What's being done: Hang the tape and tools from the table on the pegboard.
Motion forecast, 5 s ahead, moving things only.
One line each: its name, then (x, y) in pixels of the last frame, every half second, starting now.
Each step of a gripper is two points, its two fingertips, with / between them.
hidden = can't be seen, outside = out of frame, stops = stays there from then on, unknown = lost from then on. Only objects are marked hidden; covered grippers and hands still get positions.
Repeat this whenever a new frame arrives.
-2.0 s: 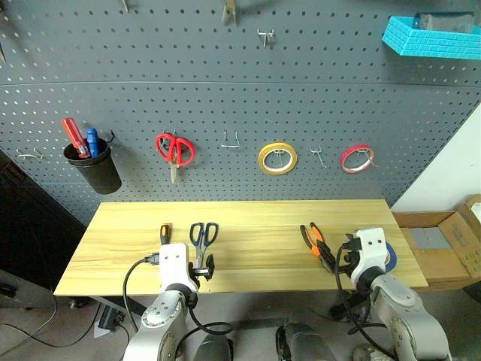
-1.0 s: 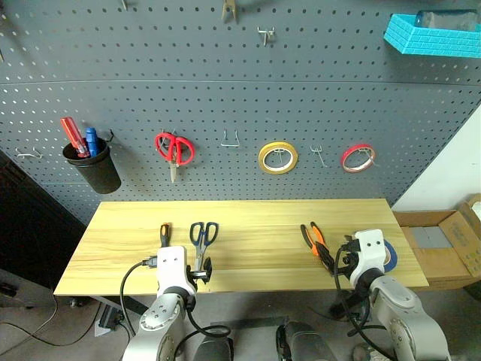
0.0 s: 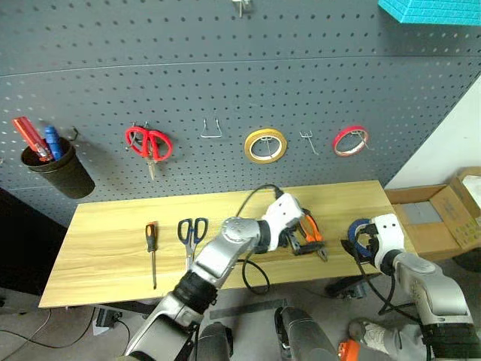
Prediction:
blue tape roll: (365, 237) (363, 222) (362, 218) (365, 219) (355, 205) (333, 173) (316, 154) (305, 154) (287, 158) (296, 156) (302, 144)
orange and black pliers: (311, 234) (309, 224) (307, 220) (309, 222) (307, 225) (304, 232) (301, 235) (301, 235) (301, 235) (300, 233) (304, 226)
blue-handled scissors: (191, 244) (182, 239) (180, 237) (181, 237) (182, 242) (183, 250) (183, 254) (183, 254) (183, 254) (182, 251) (183, 244)
black and orange screwdriver: (153, 253) (141, 250) (138, 248) (139, 248) (142, 254) (145, 261) (147, 265) (147, 265) (146, 265) (145, 263) (143, 254)
left gripper: (307, 211)/(325, 244) (307, 226)/(320, 260) (304, 232)/(313, 266) (297, 220)/(311, 253) (277, 207)/(295, 235) (257, 192)/(280, 215) (245, 182)/(271, 201) (245, 181)/(271, 200) (246, 189)/(272, 208) (240, 220)/(260, 245) (240, 240)/(259, 270)
right gripper: (341, 240)/(371, 229) (344, 233)/(371, 220) (344, 224)/(369, 211) (353, 229)/(370, 216) (337, 219)/(348, 210) (314, 192)/(324, 184) (296, 175)/(305, 167) (293, 176)/(303, 166) (292, 193)/(308, 178) (292, 219)/(313, 209) (288, 225)/(298, 203)

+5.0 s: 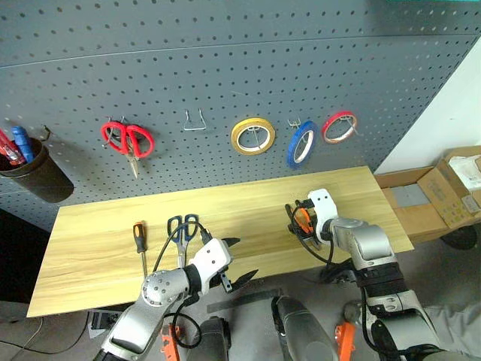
blue tape roll: (302, 144) (304, 138) (301, 137) (299, 135) (319, 138) (327, 141) (331, 141) (331, 141) stops
orange and black pliers: (304, 226) (304, 223) (304, 220) (289, 211) (227, 132) (204, 66) (203, 38) (207, 51) (219, 77) (221, 84) (222, 88)
blue-handled scissors: (183, 244) (180, 240) (178, 239) (177, 238) (190, 232) (195, 229) stops
black and orange screwdriver: (143, 254) (139, 251) (137, 251) (136, 250) (150, 240) (154, 237) stops
left gripper: (240, 240)/(259, 270) (239, 244)/(256, 276) (238, 244)/(256, 275) (231, 241)/(253, 269) (193, 210)/(232, 226) (183, 161)/(222, 176) (200, 150)/(234, 167) (201, 147)/(235, 164) (191, 142)/(226, 159) (193, 143)/(227, 160) (188, 162)/(222, 174)
right gripper: (288, 225)/(298, 203) (289, 221)/(298, 199) (292, 211)/(300, 194) (277, 203)/(289, 192) (212, 130)/(240, 110) (181, 62)/(220, 40) (174, 29)/(216, 6) (184, 44)/(223, 25) (199, 77)/(232, 60) (208, 85)/(242, 66) (224, 125)/(256, 99)

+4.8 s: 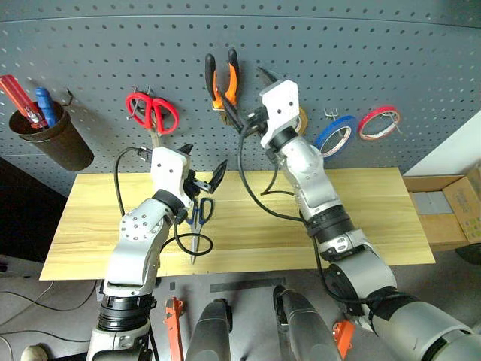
blue tape roll: (335, 137) (328, 138) (327, 138) (328, 137) (326, 137) (327, 137) (337, 141) (344, 146) (341, 147) (337, 147) (337, 148)
orange and black pliers: (222, 86) (221, 90) (221, 92) (219, 90) (219, 89) (220, 89) (233, 92) (244, 97) (242, 98) stops
blue-handled scissors: (196, 226) (195, 227) (194, 227) (194, 226) (194, 226) (190, 227) (180, 193) (164, 145) (168, 138) (172, 132) (172, 132)
black and orange screwdriver: (156, 234) (155, 234) (155, 233) (154, 233) (154, 232) (155, 232) (161, 230) (168, 229) stops
left gripper: (193, 144)/(227, 159) (180, 190)/(216, 197) (165, 228)/(203, 231) (169, 237)/(205, 240) (180, 238)/(203, 239) (181, 241)/(190, 243) (170, 213)/(178, 214) (149, 173)/(161, 175) (147, 178)/(172, 179) (144, 183)/(182, 183) (120, 221)/(156, 221)
right gripper: (218, 89)/(258, 67) (232, 179)/(254, 147) (238, 240)/(249, 202) (238, 261)/(244, 222) (243, 270)/(246, 231) (243, 265)/(247, 228) (236, 219)/(251, 186) (229, 180)/(253, 149) (229, 183)/(254, 153) (230, 187)/(254, 156) (201, 230)/(216, 191)

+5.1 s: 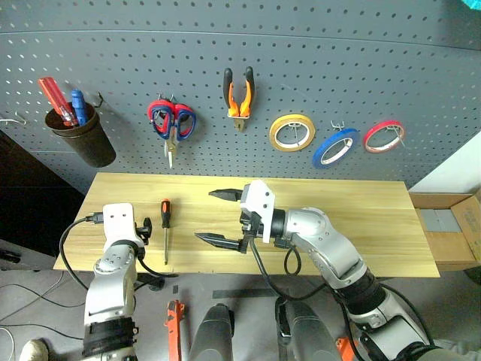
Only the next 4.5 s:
blue tape roll: (335, 148) (339, 141) (345, 139) (346, 139) (353, 141) (356, 147) (355, 150) (352, 150) (353, 150) (356, 151)
orange and black pliers: (239, 99) (234, 89) (238, 84) (237, 83) (246, 83) (255, 89) (257, 93) stops
blue-handled scissors: (171, 132) (163, 123) (166, 119) (164, 120) (172, 118) (182, 119) (186, 120) stops
black and orange screwdriver: (165, 230) (161, 226) (163, 222) (162, 224) (152, 218) (107, 120) (79, 38) (79, 52) (93, 83) (102, 91)
left gripper: (111, 217)/(147, 217) (140, 208)/(168, 208) (147, 203)/(170, 203) (155, 199)/(168, 199) (148, 199)/(160, 201) (97, 96)/(115, 100) (63, 11)/(84, 13) (62, 24)/(80, 25) (52, 46)/(90, 43) (61, 53)/(115, 49)
right gripper: (194, 234)/(208, 193) (192, 230)/(206, 191) (193, 229)/(207, 190) (195, 225)/(208, 187) (195, 212)/(211, 175) (180, 174)/(203, 138) (165, 141)/(196, 107) (163, 139)/(194, 106) (164, 142)/(194, 108) (199, 163)/(223, 128)

